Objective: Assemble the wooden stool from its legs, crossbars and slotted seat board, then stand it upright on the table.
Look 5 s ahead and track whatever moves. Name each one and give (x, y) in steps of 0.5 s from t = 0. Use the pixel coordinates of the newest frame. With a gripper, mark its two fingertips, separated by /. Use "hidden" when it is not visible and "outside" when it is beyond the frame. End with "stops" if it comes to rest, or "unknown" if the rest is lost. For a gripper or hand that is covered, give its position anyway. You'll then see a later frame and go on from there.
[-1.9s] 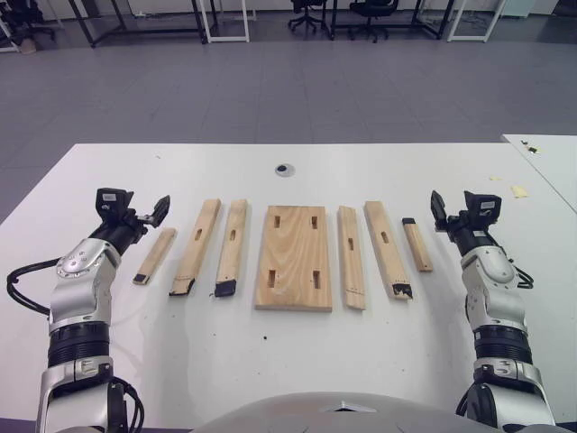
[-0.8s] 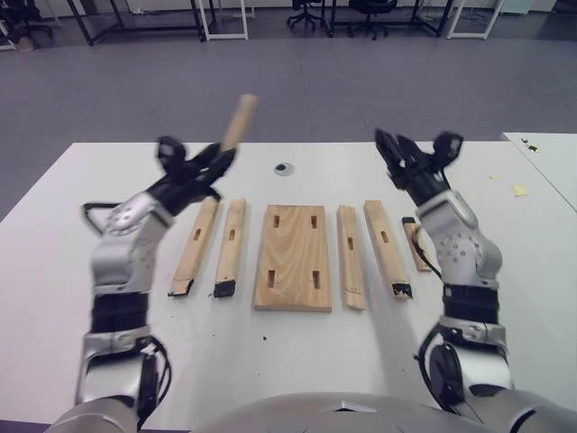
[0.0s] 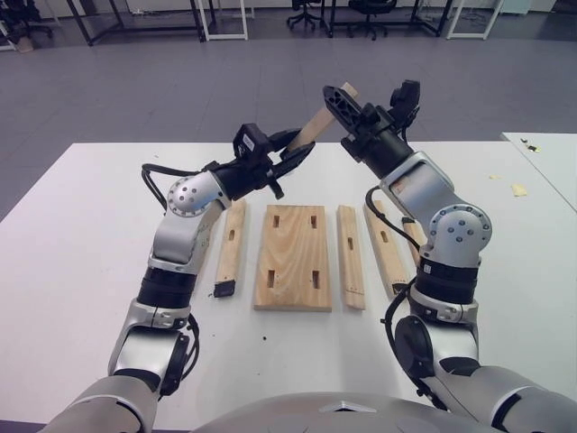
short wooden crossbar: (318, 122) (388, 197) (380, 215) (374, 227) (372, 229) (374, 228) (374, 227) (376, 227) (353, 172) (338, 162) (315, 182)
slotted wooden leg: (352, 257) (352, 257) (353, 258) (358, 260) (367, 261) (369, 259) (369, 259) (372, 256) (336, 192) (317, 179) (289, 196)
left gripper: (301, 129)/(315, 143) (272, 139)/(292, 158) (261, 140)/(282, 159) (254, 142)/(276, 161) (255, 144)/(276, 165) (257, 144)/(278, 165) (255, 142)/(276, 164) (238, 173)/(257, 191) (272, 152)/(284, 151) (284, 149)/(292, 144) (261, 170)/(268, 165)
right gripper: (325, 87)/(339, 89) (397, 176)/(410, 181) (387, 194)/(401, 199) (375, 207)/(390, 211) (365, 211)/(383, 215) (362, 221)/(387, 223) (352, 253)/(383, 249) (363, 261)/(387, 255) (334, 212)/(356, 199) (318, 202)/(340, 185) (319, 219)/(341, 199)

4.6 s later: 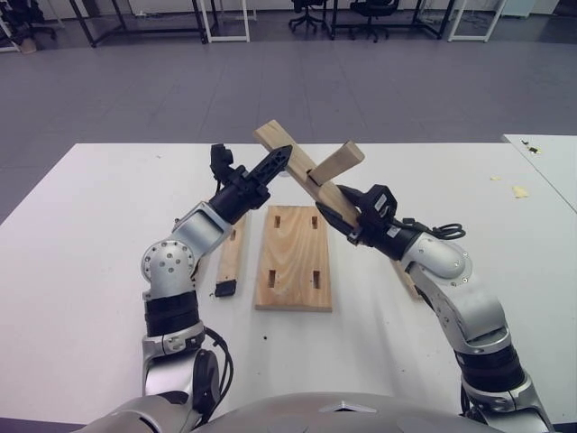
slotted wooden seat board: (294, 257) (294, 257) (294, 257) (294, 257) (295, 258) (298, 258) (305, 257) (311, 255) stops
short wooden crossbar: (335, 163) (310, 187) (285, 210) (269, 232) (287, 244) (302, 250) (311, 248) (320, 246) stops
slotted wooden leg: (232, 247) (232, 247) (232, 247) (232, 247) (232, 247) (232, 247) (232, 247) (232, 247) (232, 247) (232, 215) (230, 133)
slotted wooden leg: (315, 180) (282, 200) (250, 221) (226, 239) (239, 241) (250, 241) (259, 240) (268, 239) stops
left gripper: (285, 151)/(292, 145) (255, 175)/(262, 169) (224, 200)/(233, 194) (204, 220)/(214, 214) (222, 223)/(237, 220) (219, 207)/(244, 206) (185, 159)/(227, 162) (151, 112)/(210, 117) (209, 263)/(243, 264) (214, 240)/(239, 242) (202, 166)/(230, 171)
right gripper: (316, 202)/(338, 185) (320, 223)/(342, 203) (325, 244)/(346, 220) (329, 260)/(350, 234) (336, 258)/(354, 229) (348, 255)/(366, 227) (369, 251)/(389, 232) (390, 248)/(412, 237) (399, 181)/(435, 170) (394, 162)/(428, 154) (395, 105)/(424, 106)

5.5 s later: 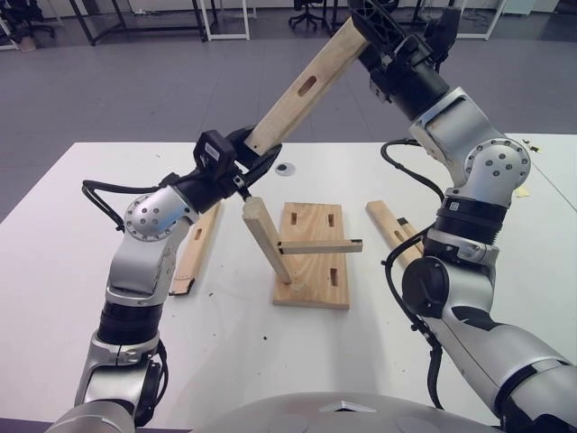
slotted wooden seat board: (311, 255) (311, 255) (311, 255) (310, 253) (311, 252) (311, 252) (311, 252) (312, 253) (316, 247) (317, 242) (315, 240)
short wooden crossbar: (320, 246) (320, 246) (321, 245) (325, 241) (329, 239) (330, 239) (331, 239) (333, 238) (335, 233) (332, 230) (326, 229)
slotted wooden leg: (307, 88) (313, 87) (346, 98) (370, 161) (398, 184) (398, 197) (388, 216) (379, 222) (377, 219) (376, 218) (371, 220)
slotted wooden leg: (268, 239) (268, 239) (269, 240) (277, 242) (280, 243) (281, 243) (283, 243) (286, 241) (291, 232) (290, 225) (282, 222)
left gripper: (255, 126)/(281, 144) (258, 125)/(284, 144) (247, 135)/(275, 158) (254, 221)/(277, 242) (240, 216)/(266, 233) (244, 177)/(276, 195) (260, 150)/(297, 169) (266, 140)/(305, 161) (267, 129)/(307, 148) (255, 121)/(295, 139) (238, 116)/(275, 137)
right gripper: (350, 0)/(367, 0) (350, 11)/(365, 14) (385, 34)/(400, 38) (398, 119)/(412, 125) (427, 143)/(440, 150) (425, 153)/(439, 159) (407, 171)/(424, 178) (389, 180)/(409, 186) (367, 206)/(393, 202) (366, 225)/(391, 214) (380, 232)/(400, 219)

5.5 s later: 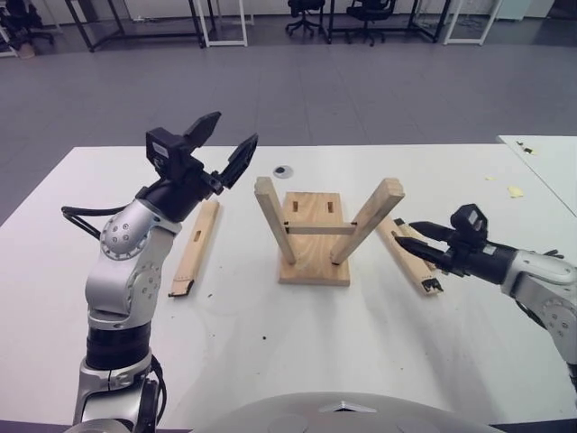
slotted wooden seat board: (314, 238) (315, 253) (324, 268) (319, 266) (323, 266) (328, 266) stops
short wooden crossbar: (319, 228) (296, 234) (280, 225) (280, 206) (293, 201) (328, 189) stops
short wooden crossbar: (420, 244) hidden (420, 244) (420, 244) (420, 244) (420, 244) (419, 244) (433, 218) (362, 105) (304, 41) (268, 64)
slotted wooden leg: (367, 222) (330, 248) (295, 240) (300, 177) (317, 177) (368, 181) stops
slotted wooden leg: (275, 219) (262, 212) (263, 209) (253, 220) (263, 211) (292, 181) stops
left gripper: (220, 112)/(256, 134) (211, 163)/(237, 185) (250, 242)/(262, 274) (259, 211)/(273, 238) (258, 239)/(270, 267) (267, 205)/(286, 225) (229, 177)/(254, 188) (198, 122)/(228, 126) (236, 47)/(257, 48) (278, 0)/(292, 1) (243, 5)/(257, 7)
right gripper: (395, 238)/(408, 224) (344, 227)/(355, 208) (366, 248)/(374, 227) (371, 286)/(374, 262) (360, 238)/(367, 219) (367, 232)/(380, 215) (405, 249)/(421, 240) (430, 228)/(448, 223) (363, 128)/(384, 115) (299, 63)/(321, 41) (297, 92)/(317, 68)

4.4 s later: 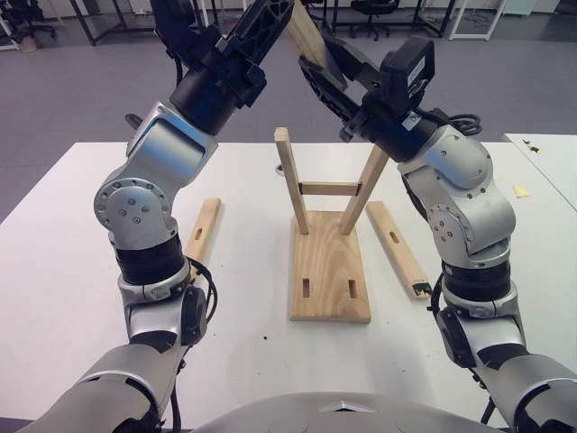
short wooden crossbar: (307, 36) (294, 60) (162, 76) (165, 209) (167, 218) (166, 219) (169, 221) (175, 221) (176, 220) (176, 217) (202, 115)
slotted wooden leg: (197, 247) (197, 247) (197, 247) (197, 247) (195, 248) (190, 250) (187, 252) (188, 252) (188, 251) (187, 246) (224, 143)
left gripper: (279, 0)/(293, 0) (273, 0)/(288, 3) (123, 25)/(136, 23) (138, 186)/(154, 184) (141, 196)/(156, 193) (144, 196)/(158, 195) (153, 198)/(166, 197) (163, 207)/(181, 206) (166, 235)/(194, 234) (170, 256)/(195, 255) (198, 163)/(225, 171)
right gripper: (300, 58)/(323, 35) (295, 85)/(314, 63) (304, 121)/(329, 89) (410, 91)/(443, 80) (399, 112)/(430, 101) (395, 119)/(426, 108) (387, 127)/(417, 114) (378, 132)/(407, 117) (377, 132)/(406, 117) (383, 132)/(412, 120) (370, 66)/(393, 62)

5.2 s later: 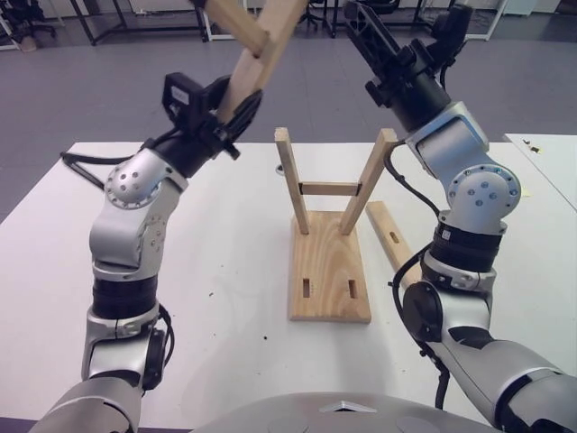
slotted wooden seat board: (328, 266) (328, 266) (328, 266) (328, 266) (328, 266) (329, 265) (335, 261) (337, 258) (333, 257) stops
short wooden crossbar: (229, 18) (282, 41) (321, 108) (347, 168) (373, 227) (364, 223) (370, 224) (371, 228) (362, 232) (352, 235) (365, 234)
slotted wooden leg: (264, 47) (319, 71) (349, 128) (377, 178) (406, 228) (398, 226) (407, 224) (413, 224) (408, 226) (400, 224) (414, 225)
slotted wooden leg: (368, 181) (368, 181) (368, 181) (368, 181) (368, 181) (368, 181) (368, 176) (364, 172) (357, 172) (352, 170) (352, 170)
left gripper: (229, 77)/(261, 91) (278, 97)/(305, 115) (294, 139)/(316, 167) (255, 180)/(282, 198) (215, 220)/(249, 229) (223, 229)/(255, 239) (228, 233)/(259, 243) (230, 233)/(261, 242) (229, 232)/(261, 242) (228, 228)/(260, 238) (228, 234)/(261, 243)
right gripper: (346, 2)/(363, 3) (369, 0)/(386, 0) (390, 69)/(406, 74) (407, 124)/(421, 127) (423, 178)/(437, 180) (410, 171)/(426, 174) (422, 170)/(438, 175) (430, 176)/(448, 181) (425, 182)/(445, 187) (411, 180)/(434, 184) (427, 181)/(449, 186)

